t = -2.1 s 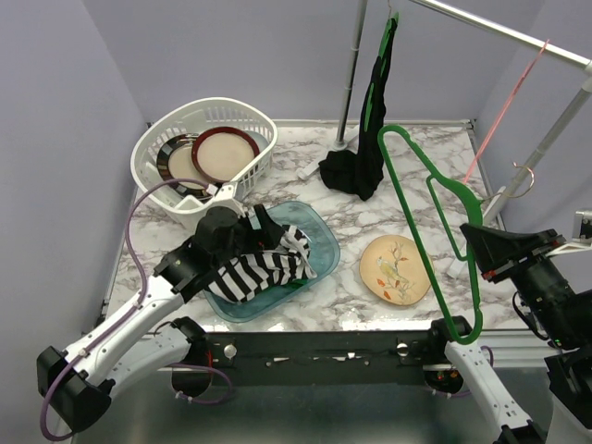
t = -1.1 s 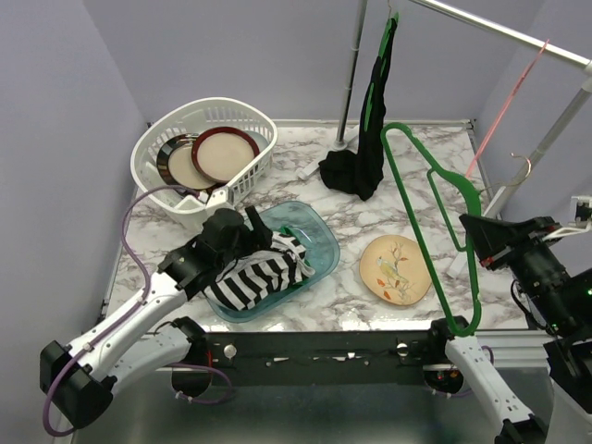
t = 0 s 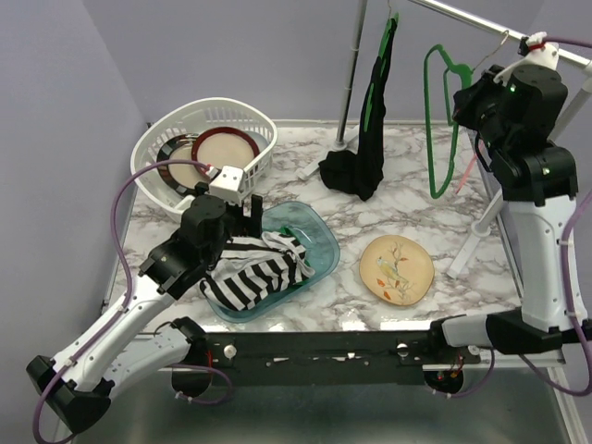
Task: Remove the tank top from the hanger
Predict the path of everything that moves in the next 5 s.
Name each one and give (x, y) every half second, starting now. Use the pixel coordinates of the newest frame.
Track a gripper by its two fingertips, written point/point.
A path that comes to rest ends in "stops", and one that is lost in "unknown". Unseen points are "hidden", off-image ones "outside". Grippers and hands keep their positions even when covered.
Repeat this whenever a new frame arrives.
green hanger: (450, 113) (446, 85) (442, 83) (442, 89) (448, 94) (452, 96) (453, 96) (456, 95) stops
green hanger: (380, 67) (380, 67) (380, 67) (380, 67) (380, 67) (380, 67) (380, 67) (380, 67) (380, 67) (382, 65) (391, 56)
robot's right gripper: (460, 92)/(462, 93) (458, 59)/(460, 60) (460, 55)/(462, 56) (456, 70)/(457, 70) (456, 76)/(486, 87) (413, 61)/(433, 67) (391, 37)/(407, 44) (384, 27)/(398, 33) (375, 39)/(388, 44) (384, 38)/(386, 39) (397, 27)/(397, 27)

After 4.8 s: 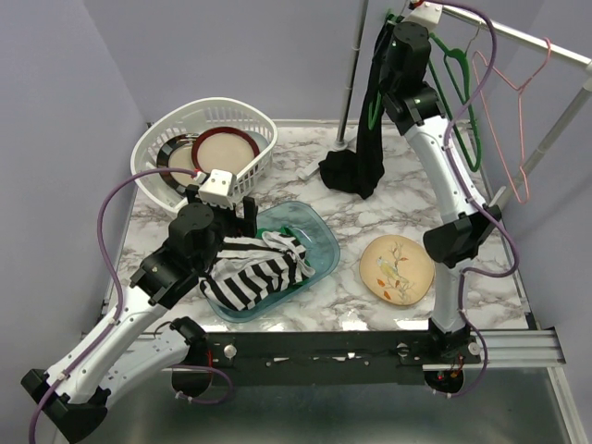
black tank top: (363, 138) (369, 130) (377, 132) (388, 162) (398, 174) (405, 181) (404, 182) (402, 183) (396, 202) (389, 201) (391, 197)
green hanger: (458, 92) (458, 92) (455, 92) (452, 92) (451, 92) stops
green hanger: (384, 63) (401, 59) (416, 74) (425, 119) (429, 137) (432, 146) (431, 149) (430, 152) (435, 145) (426, 138) (427, 125)
robot's left gripper: (221, 197)/(258, 205) (221, 197)/(257, 205) (225, 198)/(261, 207) (253, 192)/(284, 210) (320, 165)/(344, 195) (386, 201)/(408, 242) (392, 193)/(417, 226) (398, 223)/(398, 223) (372, 246)/(372, 246) (379, 267)/(379, 267) (382, 276)/(382, 276)
robot's right gripper: (389, 35)/(389, 35) (410, 20)/(410, 20) (425, 45)/(425, 45) (431, 98)/(431, 98) (455, 134)/(455, 134) (457, 128)/(457, 128) (460, 132)/(460, 132) (454, 137)/(454, 137) (456, 131)/(456, 131) (445, 122)/(445, 122) (448, 109)/(448, 109)

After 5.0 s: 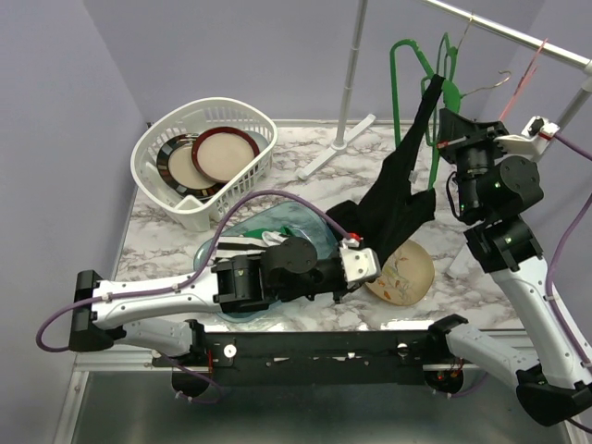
black tank top: (391, 197) (392, 190) (379, 193) (342, 203) (307, 172) (282, 157) (262, 180) (241, 181) (229, 184) (240, 181) (231, 173)
green hanger: (427, 125) (450, 113) (451, 157) (435, 237) (428, 268) (441, 267) (444, 271) (454, 266) (469, 256) (475, 253) (480, 252)
robot's left gripper: (382, 276)/(382, 276) (343, 245)/(343, 245) (318, 201)/(318, 201) (300, 118)/(300, 118) (268, 66)/(268, 66) (233, 62)/(233, 62) (190, 65)/(190, 65) (237, 76)/(237, 76) (179, 80)/(179, 80) (268, 81)/(268, 81) (165, 52)/(165, 52)
robot's right gripper: (448, 109)/(448, 109) (478, 97)/(478, 97) (487, 135)/(487, 135) (448, 216)/(448, 216) (439, 245)/(439, 245) (458, 247)/(458, 247) (473, 260)/(473, 260) (489, 256)/(489, 256) (501, 248)/(501, 248) (505, 246)/(505, 246) (508, 248)/(508, 248)

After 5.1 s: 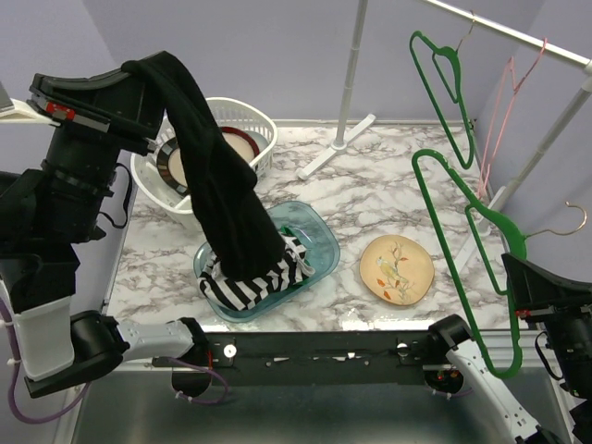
black tank top: (218, 176) (240, 214) (263, 251) (262, 255) (265, 261) (271, 262) stops
green hanger: (481, 252) (482, 252) (482, 252) (477, 251) (467, 248) (452, 234) (434, 214) (390, 146) (386, 77) (409, 94) (406, 87)
black and white striped garment: (256, 270) (256, 270) (256, 270) (257, 272) (259, 275) (266, 274) stops
robot's left gripper: (171, 50)/(171, 50) (256, 108)/(256, 108) (279, 240)/(279, 240) (260, 212)/(293, 209) (233, 258)/(250, 252) (240, 251)/(267, 244) (228, 206)/(265, 210) (221, 208)/(258, 216) stops
robot's right gripper: (510, 248)/(510, 248) (511, 248)/(511, 248) (510, 250)/(510, 250) (502, 247)/(502, 247) (493, 242)/(493, 242) (481, 232)/(481, 232) (449, 194)/(449, 194) (397, 118)/(397, 118) (392, 50)/(392, 50) (412, 65)/(412, 65) (404, 61)/(404, 61)

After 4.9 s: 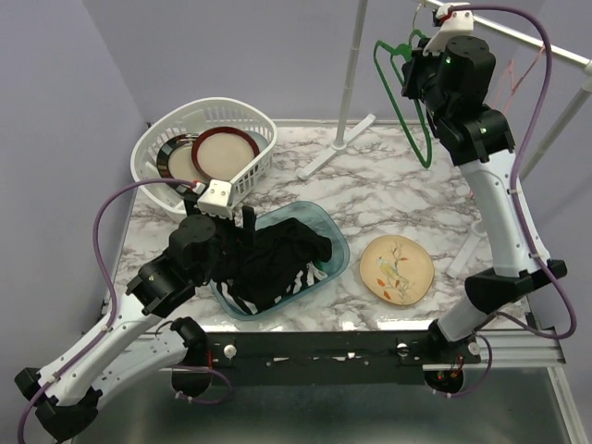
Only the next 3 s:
green hanger: (406, 92) (406, 72) (408, 68) (408, 74) (399, 72) (402, 71) (395, 72)
robot's left gripper: (219, 206)/(256, 214) (219, 206)/(256, 213) (221, 206)/(258, 214) (221, 206)/(258, 214) (221, 205)/(258, 214) (234, 202)/(267, 212) (236, 206)/(265, 216)
robot's right gripper: (408, 64)/(408, 64) (409, 45)/(409, 45) (407, 43)/(407, 43) (397, 44)/(426, 49) (411, 115)/(447, 116) (400, 199)/(426, 191) (398, 219)/(421, 211)

